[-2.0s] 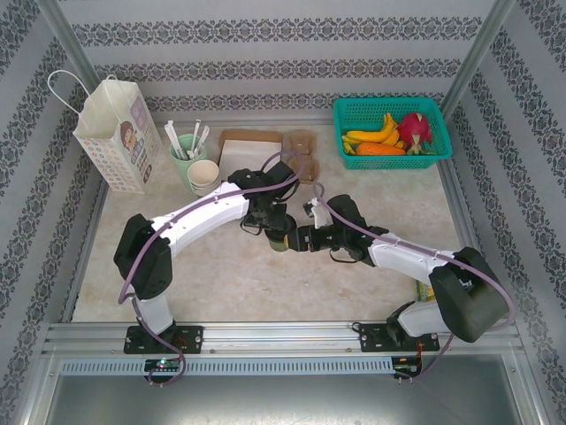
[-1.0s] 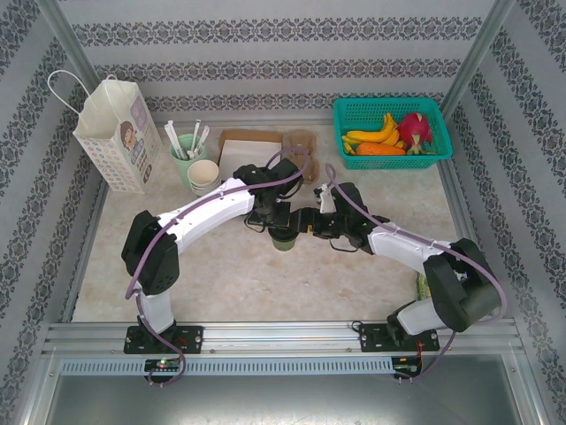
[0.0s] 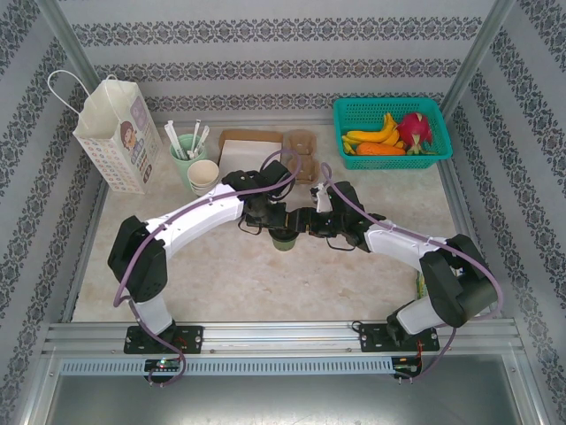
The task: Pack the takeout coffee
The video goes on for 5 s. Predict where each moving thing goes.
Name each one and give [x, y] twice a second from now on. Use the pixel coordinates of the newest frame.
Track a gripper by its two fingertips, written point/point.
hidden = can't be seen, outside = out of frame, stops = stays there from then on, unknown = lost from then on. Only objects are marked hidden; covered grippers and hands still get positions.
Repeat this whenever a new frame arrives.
green coffee cup with black lid: [282, 231] [282, 231] [282, 231] [282, 231] [282, 231] [282, 231] [287, 229] [306, 216] [327, 190] [333, 170] [333, 168]
robot's left gripper: [273, 224]/[276, 224] [267, 217]/[278, 218] [216, 225]/[248, 215] [220, 239]/[250, 230] [226, 240]/[256, 230] [226, 240]/[257, 231] [228, 239]/[258, 230] [231, 232]/[260, 222] [230, 220]/[258, 211] [222, 217]/[250, 207] [211, 214]/[238, 200]
robot's right gripper: [286, 223]/[297, 226] [285, 222]/[296, 226] [284, 221]/[299, 226] [279, 222]/[302, 223] [271, 227]/[297, 224] [269, 227]/[292, 224] [270, 227]/[292, 223] [295, 211]/[316, 212] [321, 177]/[341, 183] [324, 157]/[344, 165] [324, 156]/[347, 167]

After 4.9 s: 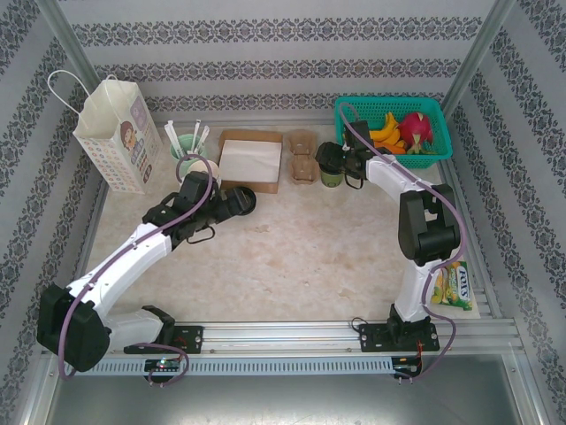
printed paper bag with handles: [119, 135] [119, 135] [119, 135] [119, 135] [119, 144] [121, 164] [128, 188] [140, 209] [159, 225] [174, 228] [177, 227]
robot's left gripper: [212, 214]/[240, 201] [201, 204]/[229, 188] [146, 178]/[171, 152] [85, 159]/[98, 124] [97, 153]/[104, 131] [97, 159]/[97, 159] [90, 196]/[90, 196] [100, 221]/[100, 220] [119, 216]/[119, 216] [141, 213]/[141, 213] [142, 208]/[142, 208]
robot's right gripper: [323, 156]/[346, 166] [328, 148]/[354, 160] [349, 145]/[377, 158] [350, 156]/[378, 169] [349, 159]/[377, 171] [347, 159]/[376, 170] [325, 154]/[353, 163] [288, 164]/[313, 169] [286, 174]/[301, 171] [291, 176]/[297, 174] [293, 184]/[296, 183]

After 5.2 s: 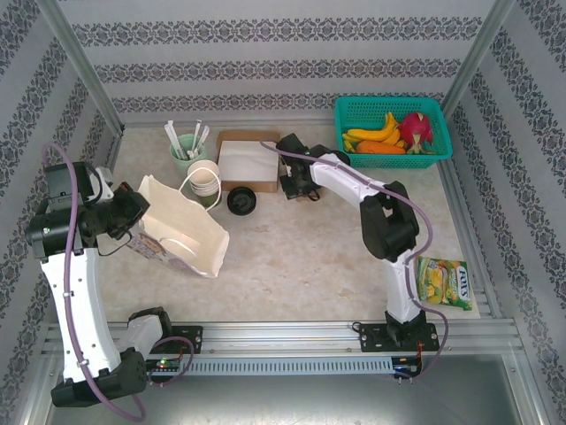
printed paper bag with handles: [177, 228] [212, 217] [249, 215] [260, 219] [261, 220] [261, 220] [261, 220] [261, 220] [261, 220] [265, 221] [276, 222]
brown pulp cup carrier: [300, 172] [321, 199] [334, 205] [334, 205] [333, 204] [341, 205] [350, 206] [356, 206] [356, 204] [361, 201] [371, 194]
robot's left gripper: [146, 205]/[146, 205] [167, 201]/[167, 200] [216, 199]/[217, 199] [212, 206]/[230, 191] [208, 201]/[237, 188] [202, 198]/[232, 188] [199, 195]/[229, 186] [202, 195]/[231, 187] [209, 199]/[237, 192] [213, 201]/[241, 194] [236, 205]/[261, 201]
robot's right gripper: [295, 193]/[297, 192] [324, 225]/[328, 222] [344, 231]/[355, 224] [351, 219]/[376, 223] [351, 222]/[360, 226] [370, 214]/[374, 215] [380, 203]/[395, 202] [354, 213]/[364, 215] [352, 209]/[360, 211] [352, 205]/[360, 207] [360, 203]/[361, 203]

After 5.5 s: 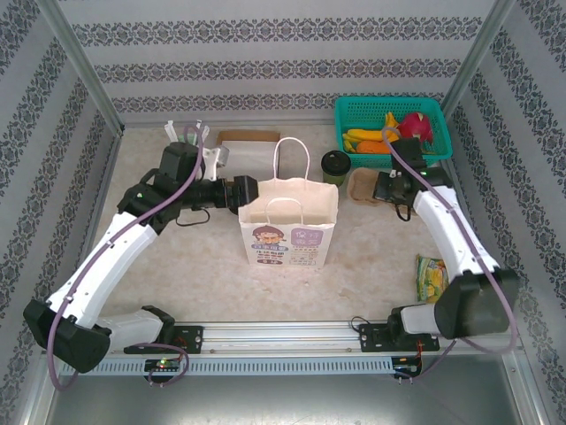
printed paper bag with handles: [287, 222] [287, 222] [287, 222] [287, 222] [292, 221] [303, 218] [311, 216] stops
brown pulp cup carrier: [382, 188] [354, 174] [299, 163] [297, 183] [298, 197] [301, 199] [304, 202] [305, 206] [306, 210] [303, 214] [303, 214]
robot's left gripper: [231, 192]/[258, 190] [237, 186]/[260, 186] [242, 187]/[259, 188] [245, 190]/[256, 190] [249, 193]/[255, 193] [252, 195]/[261, 195] [253, 177]/[270, 182] [284, 154]/[295, 161] [292, 147]/[292, 147] [290, 146]/[294, 147] [268, 159]/[283, 180]
robot's right gripper: [386, 192]/[387, 193] [375, 167]/[375, 168] [308, 167]/[308, 167] [300, 185]/[300, 186] [299, 194]/[300, 195] [304, 200]/[304, 200] [309, 203]/[310, 203] [307, 204]/[308, 204] [311, 212]/[312, 212] [308, 216]/[308, 216] [308, 216]/[309, 216]

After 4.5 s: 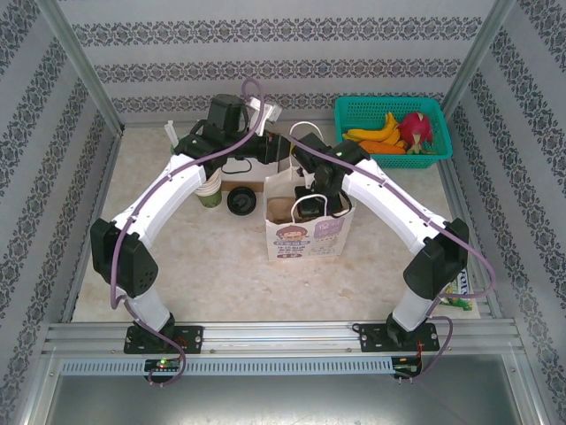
brown pulp cup carrier: [303, 214] [303, 214] [303, 215] [303, 215] hidden hidden [306, 220] [307, 222] [309, 223] [310, 225] [310, 228]
robot's left gripper: [289, 146]/[294, 148] [268, 159]/[283, 181] [297, 191]/[300, 210] [301, 214]/[301, 214] [303, 214]/[302, 218] [285, 173]/[297, 199] [232, 155]/[266, 165] [231, 169]/[265, 175] [247, 178]/[275, 182] [251, 179]/[276, 183] [255, 178]/[279, 181]
robot's right gripper: [308, 216]/[308, 216] [308, 216]/[309, 216] [307, 215]/[308, 215] [305, 215]/[306, 216] [306, 223]/[307, 223] [307, 227]/[308, 227] [308, 230]/[310, 230] [302, 226]/[310, 225] [307, 237]/[308, 237] [305, 227]/[307, 227] [295, 205]/[306, 203]

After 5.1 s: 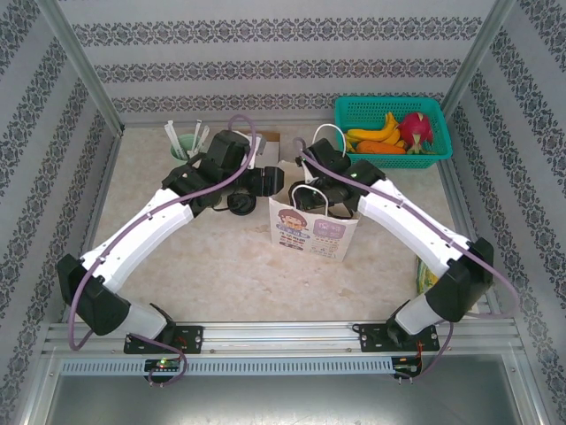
green coffee cup with black lid: hidden hidden [335, 169] [335, 169] [335, 169] [335, 168] [338, 176] [345, 195] [349, 209] stops
printed paper bag with handles: [314, 212] [308, 210] [301, 208] [291, 206] [282, 205] stops
robot's left gripper: [258, 175]/[280, 179] [271, 173]/[279, 174] [254, 177]/[255, 177] [237, 182]/[237, 182] [236, 182]/[236, 182] [237, 183]/[237, 183] [239, 183]/[239, 183] stops
robot's right gripper: [295, 200]/[307, 197] [298, 174]/[331, 161] [348, 134]/[383, 138] [329, 156]/[358, 159] [328, 164]/[356, 163] [323, 164]/[351, 163] [327, 168]/[351, 169] [337, 193]/[361, 197] [338, 205]/[367, 210] [339, 206]/[369, 210] [337, 203]/[367, 204]

